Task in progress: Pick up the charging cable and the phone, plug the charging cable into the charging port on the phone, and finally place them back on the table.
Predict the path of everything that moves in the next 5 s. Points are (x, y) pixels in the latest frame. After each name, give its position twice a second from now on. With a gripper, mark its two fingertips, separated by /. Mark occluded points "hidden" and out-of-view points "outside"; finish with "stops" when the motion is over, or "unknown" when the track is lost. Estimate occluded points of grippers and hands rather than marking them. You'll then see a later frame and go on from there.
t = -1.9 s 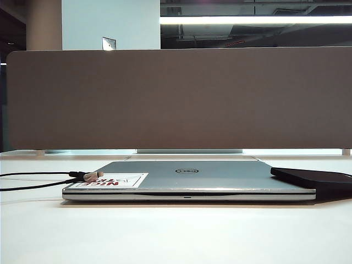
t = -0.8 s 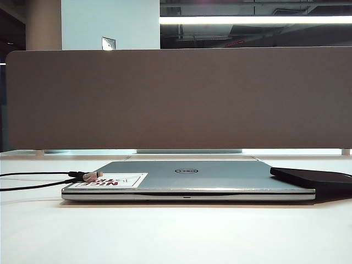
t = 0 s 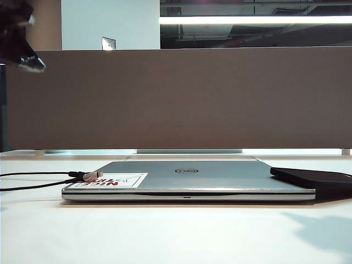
robot's left gripper: (42, 70)/(43, 70) (65, 125)/(70, 130) (62, 153)/(63, 173) (68, 164)/(70, 185) (62, 165)/(63, 184) (61, 172)/(62, 192) (65, 169)/(67, 189) (65, 169)/(67, 188) (66, 178)/(67, 198) (70, 178)/(71, 193) (74, 182)/(74, 183)

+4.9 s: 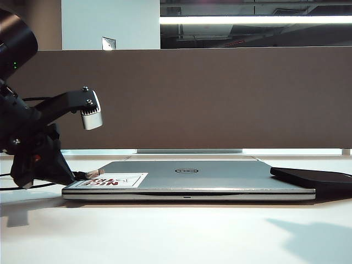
black charging cable: (52, 180) (51, 153) (57, 143) (65, 143) (65, 145) (66, 147) stops
robot's left gripper: (74, 182)/(74, 184) (76, 146)/(77, 147) (113, 105)/(114, 105) (130, 102)/(131, 102) (130, 102)/(131, 102) (131, 100)/(132, 100) (131, 111)/(133, 111) stops
robot's right gripper: outside outside outside outside outside outside outside (351, 101)/outside (332, 115)/outside (327, 134)/outside (323, 148)/outside

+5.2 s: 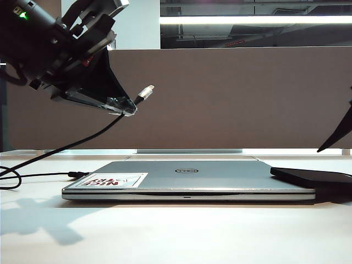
black phone: (318, 179) (316, 177) (314, 176) (311, 174) (299, 157) (311, 123) (344, 96) (348, 135) (345, 166) (342, 172) (340, 173)
robot's right gripper: (321, 155)/outside (306, 156)/(338, 201) (309, 159)/(337, 198) (306, 159)/(333, 197) (315, 170)/(317, 173) (324, 139)/(327, 142) outside outside outside outside (351, 187)/outside

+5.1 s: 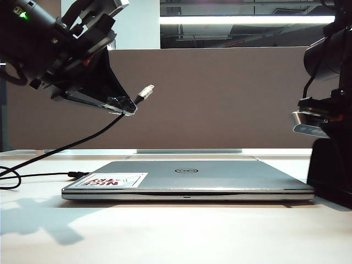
black charging cable: (66, 148) (69, 150) (78, 155) (77, 162) (78, 165) (79, 162) (80, 161) (80, 163) (81, 161) (81, 162) (81, 167)
black phone: (339, 173) (310, 134) (253, 79) (226, 78) (196, 78) (186, 78) (185, 80) (182, 83) (183, 82) (182, 81) (180, 80)
robot's left gripper: (132, 110)/(133, 110) (131, 112)/(132, 111) (150, 117)/(152, 116) (151, 130)/(153, 129) (153, 132)/(155, 131) (158, 122)/(160, 120) (161, 119)/(163, 118) (161, 121)/(162, 120) (163, 118)/(165, 116) stops
robot's right gripper: outside (301, 135)/(304, 136) (236, 78)/(237, 80) (221, 69)/(222, 71) (185, 73)/(186, 76) (183, 72)/(183, 75) (182, 72)/(183, 75) (178, 77)/(179, 80) (178, 76)/(179, 79) (177, 76)/(178, 78) (174, 76)/(174, 79)

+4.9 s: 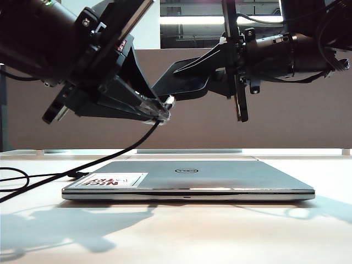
black charging cable: (81, 166) (81, 170) (87, 172) (110, 181) (156, 211) (146, 225) (146, 226) (151, 226) (167, 225) (165, 228) (165, 228)
black phone: (180, 80) (179, 82) (197, 85) (244, 87) (316, 102) (335, 125) (332, 150) (330, 163) (325, 176) (324, 185) (324, 185)
robot's left gripper: (164, 117)/(166, 116) (161, 112)/(173, 103) (159, 113)/(176, 100) (170, 83)/(171, 83) (153, 48)/(155, 47) (151, 54)/(152, 53) (151, 54)/(152, 53) (151, 54)/(152, 53) (151, 54)/(152, 53) (150, 53)/(151, 52) (132, 36)/(133, 35)
robot's right gripper: (174, 75)/(174, 78) (172, 78)/(173, 81) (191, 79)/(191, 82) (238, 82)/(239, 84) (303, 103)/(305, 105) (325, 135)/(327, 137) (321, 156)/(324, 157) (322, 169)/(324, 171) (325, 166)/(342, 174) (332, 126)/(334, 127) (322, 43)/(322, 43)

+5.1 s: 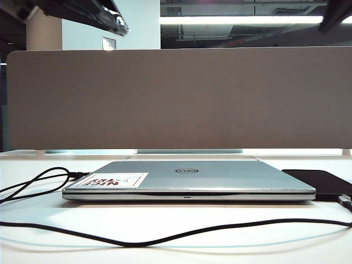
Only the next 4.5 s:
robot's left gripper: (124, 34)/(125, 33) (78, 42)/(79, 41) (75, 91)/(76, 90) (79, 106)/(80, 105) (34, 78)/(35, 77) outside outside stops
robot's right gripper: (324, 31)/(324, 31) outside outside outside outside outside outside outside outside outside

